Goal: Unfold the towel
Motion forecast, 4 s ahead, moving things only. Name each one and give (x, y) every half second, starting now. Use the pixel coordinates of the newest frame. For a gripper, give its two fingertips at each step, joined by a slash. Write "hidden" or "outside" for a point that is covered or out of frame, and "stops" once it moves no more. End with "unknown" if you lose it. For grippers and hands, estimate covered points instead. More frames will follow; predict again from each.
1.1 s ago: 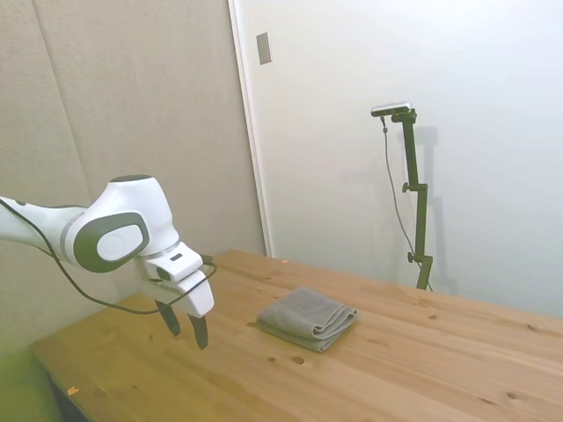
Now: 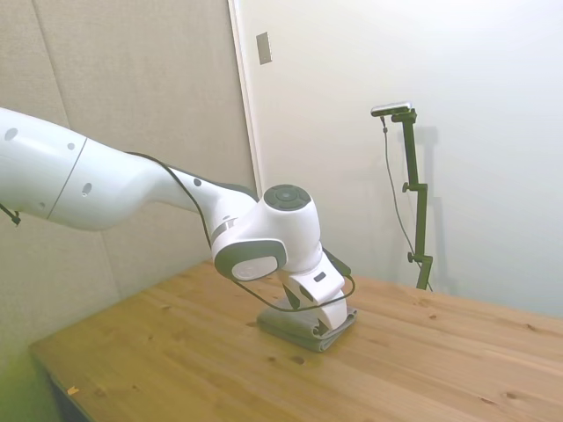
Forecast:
gray towel: (308, 319) (308, 319) (308, 319) (308, 320) (308, 320) (306, 318) (303, 315) (295, 312) (285, 309)
gripper: (323, 332)/(299, 307) (320, 337)/(297, 312) (321, 335)/(297, 310) (316, 331)/(300, 314) (314, 324)/(307, 316) (306, 303)/(306, 303) (293, 280)/(293, 280) (256, 256)/(256, 256) (229, 261)/(229, 261)

